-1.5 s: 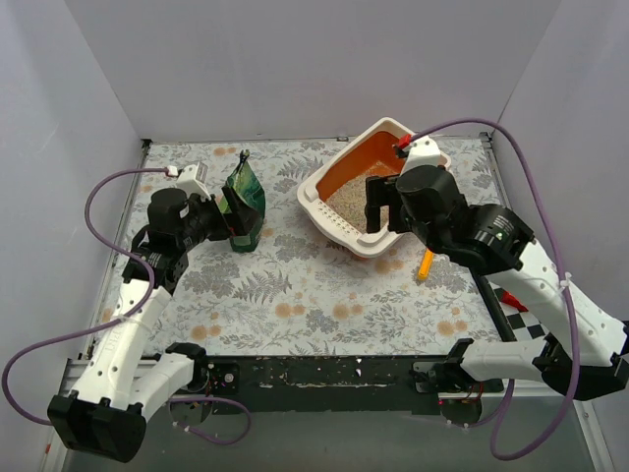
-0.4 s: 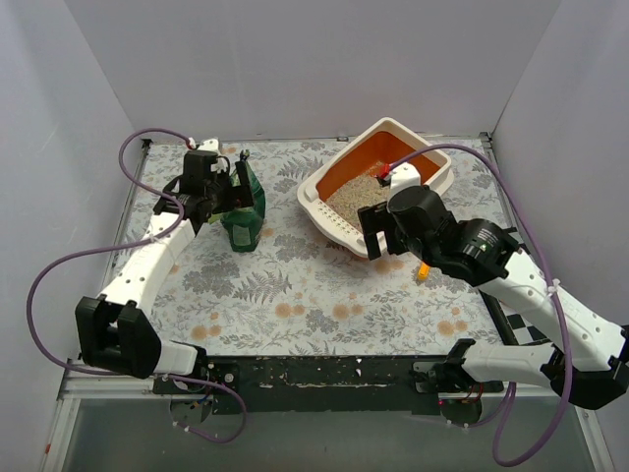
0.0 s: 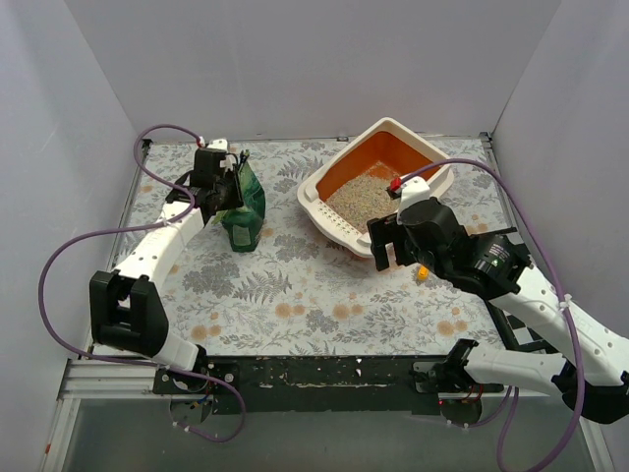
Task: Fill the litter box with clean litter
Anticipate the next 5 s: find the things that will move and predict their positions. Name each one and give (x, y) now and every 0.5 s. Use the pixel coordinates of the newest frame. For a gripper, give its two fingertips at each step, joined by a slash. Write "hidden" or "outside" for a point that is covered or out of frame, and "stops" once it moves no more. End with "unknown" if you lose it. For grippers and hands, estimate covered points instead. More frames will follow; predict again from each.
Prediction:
green litter bag: (243, 206) (264, 235) (285, 264) (302, 288) (306, 288) (306, 287) (305, 286) stops
black bag clip: (243, 160) (274, 194) (306, 229) (332, 260) (329, 274) (329, 274) (329, 274) (329, 273) (328, 271) (340, 264) (395, 274)
robot's left gripper: (230, 200)/(240, 198) (232, 211)/(234, 210) (260, 240)/(261, 240) (296, 258)/(297, 260) (308, 246)/(310, 269) (284, 218)/(302, 248) (252, 236)/(285, 241) (225, 239)/(258, 233) (225, 244)/(258, 237) (226, 245)/(258, 237) (224, 241)/(256, 230)
robot's right gripper: (373, 247)/(409, 232) (372, 250)/(408, 235) (369, 229)/(405, 209) (383, 237)/(418, 213) (375, 264)/(401, 234) (360, 283)/(375, 249) (338, 282)/(350, 250) (329, 288)/(340, 257) (330, 284)/(338, 263) (344, 264)/(344, 264) (399, 270)/(399, 269)

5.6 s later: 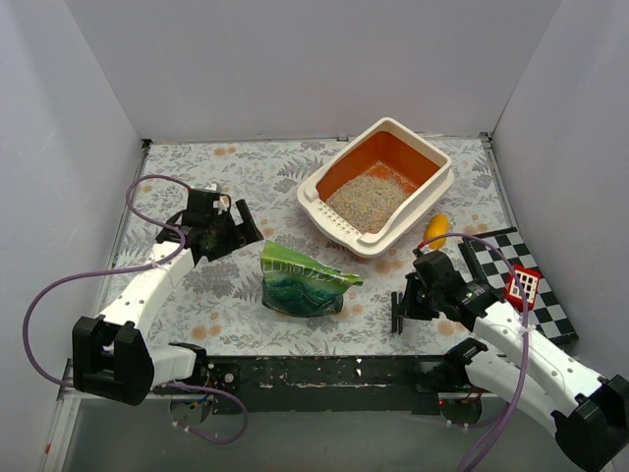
green litter bag: (306, 282) (306, 282) (306, 282) (306, 282) (305, 276) (305, 279) (305, 282) (302, 285) (298, 284) (306, 279) (334, 273)
robot's left gripper: (230, 251)/(261, 236) (238, 253)/(268, 238) (256, 251)/(281, 233) (273, 252)/(291, 232) (287, 252)/(293, 242) (289, 248)/(289, 248) (286, 256)/(287, 257) (284, 262)/(284, 263) (284, 267)/(284, 269) (292, 217)/(295, 235) (319, 220)/(323, 239)
robot's right gripper: (400, 312)/(401, 313) (389, 308)/(408, 312) (392, 297)/(415, 301) (393, 299)/(417, 303) (391, 300)/(414, 302) (379, 269)/(401, 259) (347, 263)/(355, 234) (328, 284)/(323, 252) (319, 284)/(318, 275) (328, 267)/(328, 267) (359, 274)/(359, 274)

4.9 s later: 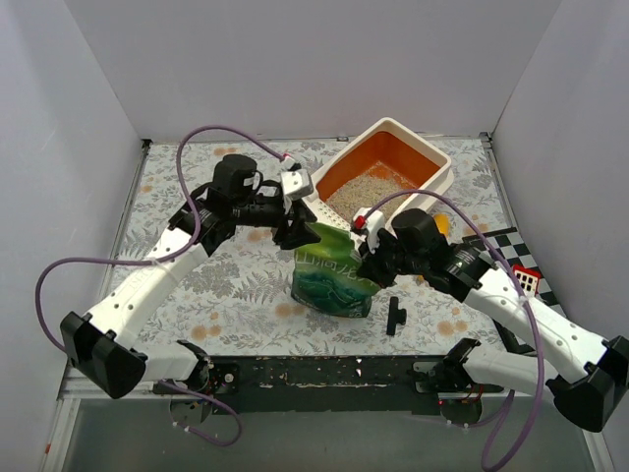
green litter bag: (333, 272) (336, 274) (339, 276) (339, 277) (339, 283) (331, 292) stops
robot's left gripper: (316, 221)/(321, 239) (343, 218)/(345, 241) (346, 214)/(348, 244) (341, 235)/(342, 266) (337, 267)/(337, 269) (320, 274)/(320, 277) stops
robot's right gripper: (357, 271)/(357, 271) (362, 283)/(362, 283) (362, 285)/(362, 285) (361, 287)/(361, 287) (361, 286)/(362, 283) (364, 270)/(372, 254) (360, 274)/(360, 274) (358, 279)/(358, 279) (352, 277)/(352, 277) (355, 289)/(355, 289) (351, 296)/(351, 296)

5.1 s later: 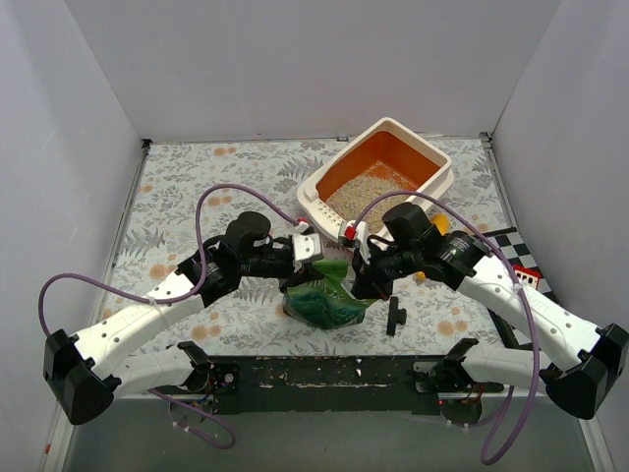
robot's right gripper: (349, 297)/(349, 297) (341, 296)/(350, 278) (347, 277)/(368, 252) (348, 275)/(367, 246) (358, 279)/(374, 250) (351, 284)/(364, 254) (351, 282)/(365, 251) (354, 273)/(370, 243) (354, 276)/(367, 247) (347, 290)/(355, 260) (343, 302)/(347, 276)

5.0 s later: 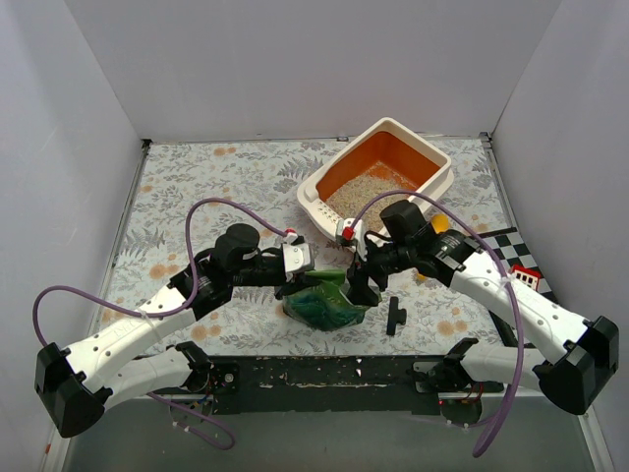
green litter bag: (325, 300) (328, 295) (358, 286) (359, 286) (356, 287) (320, 282) (317, 288) stops
robot's left gripper: (319, 275)/(320, 281) (317, 273)/(319, 280) (315, 269)/(317, 278) (321, 267)/(324, 283) (336, 270)/(337, 273) (305, 247)/(306, 250) (300, 258)/(301, 261) (299, 262)/(300, 265) (299, 262)/(300, 264) (299, 262)/(300, 264) (296, 244)/(304, 267)
robot's right gripper: (343, 302)/(347, 275) (350, 281)/(350, 281) (384, 249)/(384, 249) (374, 252)/(374, 252) (371, 257)/(371, 257) (343, 276)/(343, 276) (335, 275)/(335, 275) (335, 257)/(339, 251) (344, 280)/(344, 280) (332, 291)/(332, 291) (317, 296)/(337, 272)

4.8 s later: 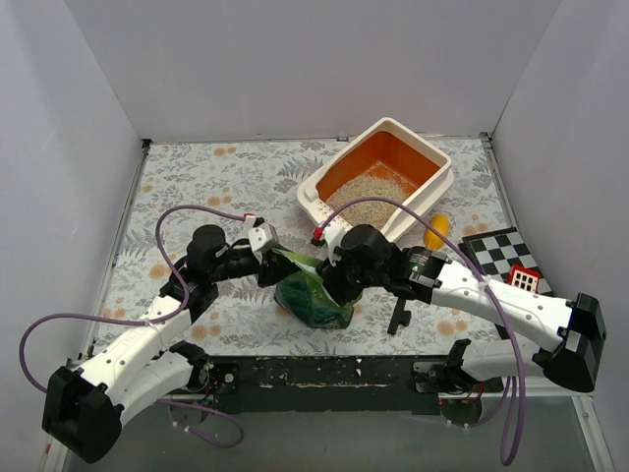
yellow plastic scoop: (432, 244) (432, 244) (432, 244) (432, 244) (432, 244) (432, 245) (446, 233) (457, 173) (392, 182) (351, 222) (343, 239)
robot's left gripper: (298, 256)/(301, 267) (292, 239)/(302, 265) (279, 229)/(298, 263) (255, 218)/(286, 236) (248, 221)/(281, 237) (245, 223)/(279, 237) (242, 223)/(276, 236) (244, 206)/(278, 221) (272, 173)/(301, 203) (295, 163)/(312, 210) (306, 171)/(315, 224)
robot's right gripper: (322, 296)/(331, 284) (319, 289)/(340, 265) (365, 243)/(400, 224) (418, 250)/(449, 253) (415, 253)/(440, 261) (412, 267)/(436, 277) (430, 272)/(435, 274) (458, 215)/(466, 217) (390, 228)/(393, 226) (374, 278)/(373, 275) (371, 289)/(369, 286)

